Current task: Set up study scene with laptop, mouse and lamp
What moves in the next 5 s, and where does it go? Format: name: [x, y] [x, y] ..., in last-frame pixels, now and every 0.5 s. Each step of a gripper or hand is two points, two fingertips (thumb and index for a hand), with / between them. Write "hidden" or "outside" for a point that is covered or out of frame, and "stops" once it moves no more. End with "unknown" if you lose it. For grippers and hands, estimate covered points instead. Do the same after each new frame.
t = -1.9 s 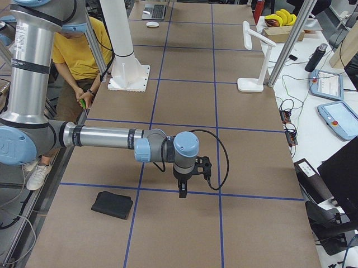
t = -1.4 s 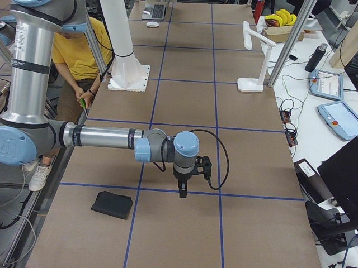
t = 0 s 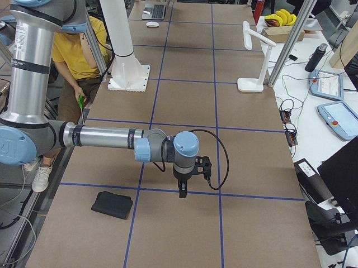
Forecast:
grey laptop: [156, 10] [156, 10] [156, 10] [156, 10] [156, 10] [156, 10] [159, 10] [165, 10] [172, 10] [183, 8] [189, 19]

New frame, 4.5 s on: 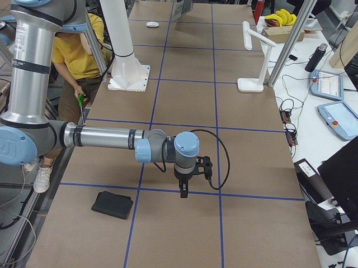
grey laptop: [182, 8] [188, 19] [194, 29] [200, 40] [200, 49] [201, 58] [205, 60] [206, 62] stops
robot's left gripper: outside outside outside [214, 12]/[215, 12] [213, 26]/[214, 27] [216, 39]/[217, 39] [221, 44]/[222, 44] [224, 48]/[224, 48] [222, 48]/[226, 48] [219, 43]/[231, 44] [215, 31]/[228, 32]

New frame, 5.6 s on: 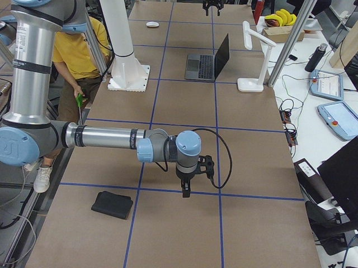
hand on the right: [81, 32]/[77, 28] [78, 45]/[75, 43] [76, 58]/[73, 58] [75, 71]/[73, 74] [79, 85]/[78, 89] [82, 99]/[83, 104] [83, 104]/[85, 110] stops
robot's left gripper: [207, 18]/[217, 18] [199, 13]/[204, 15] [194, 9]/[196, 11] stops
robot's right gripper: [184, 175]/[185, 194] [187, 174]/[188, 193] [179, 179]/[179, 199] [152, 193]/[151, 214] [141, 202]/[134, 224] [152, 197]/[135, 213] [156, 195]/[137, 207] [160, 198]/[141, 210] [151, 211]/[132, 224] [150, 210]/[129, 221] [151, 210]/[129, 215]

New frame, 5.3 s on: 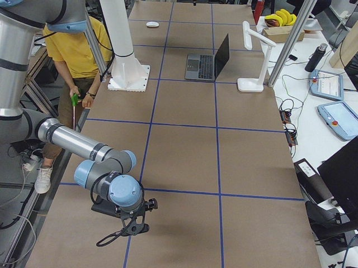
black mouse pad: [112, 205] [112, 205] [112, 205] [112, 205] [112, 205] [112, 205] [112, 205] [113, 204] [114, 204] [116, 203] [128, 194]
robot's left gripper: [195, 3]/[194, 8] outside/[192, 3] stops
robot's right gripper: [150, 209]/[128, 214] [147, 206]/[126, 206] [142, 203]/[123, 200] [131, 214]/[113, 209] [129, 216]/[112, 212] [127, 217]/[111, 213] [127, 218]/[112, 214] [127, 216]/[115, 214] [124, 216]/[117, 215] [124, 214]/[122, 213] [134, 204]/[134, 204]

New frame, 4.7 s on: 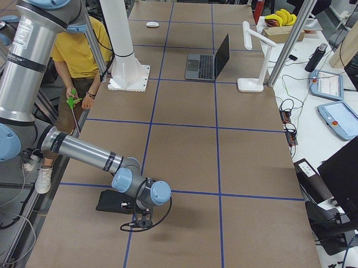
black mouse pad: [116, 202] [138, 187] [160, 172] [176, 152] [186, 128] [194, 105] [188, 93] [188, 87] [193, 88] [198, 89] [200, 90]
robot's right gripper: [128, 210]/[127, 210] [143, 196]/[143, 196] [169, 174]/[169, 174] [188, 147]/[188, 147] [196, 118]/[196, 118] [197, 93]/[197, 93] [188, 78]/[188, 78] [187, 81]/[187, 81] [200, 85]/[200, 85] [209, 83]/[209, 83] [211, 85]/[211, 85]

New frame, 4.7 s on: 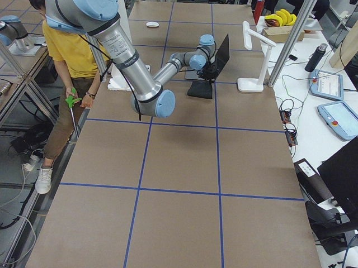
green-handled reacher tool: [72, 113] [74, 113] [77, 113] [77, 113] [78, 112] [80, 112] stops
hand on the left: [77, 95]/[71, 99] [78, 95]/[73, 99] [80, 94]/[76, 100] [80, 94]/[76, 100] [80, 94]/[76, 100] [80, 95]/[77, 100] [77, 80]/[74, 82] [73, 61]/[70, 60] [69, 47]/[66, 45] [72, 67]/[69, 67] [75, 87]/[72, 90]
hand on the right: [81, 103]/[82, 108] [79, 99]/[81, 106] stops
robot's left gripper: outside/[192, 3] outside/[192, 3] outside/[192, 3] outside/[193, 3] outside/[194, 3] outside/[192, 4] [188, 4]/[186, 8] [176, 12]/[174, 17] [166, 16]/[164, 21] [158, 20]/[156, 25] [156, 21]/[153, 26]
robot's right gripper: [210, 84]/[210, 84] [211, 86]/[211, 86] [215, 83]/[207, 85] [217, 83]/[205, 88] [213, 89]/[205, 97] [211, 103]/[206, 114] [203, 133]/[203, 147] [192, 151]/[193, 167] stops

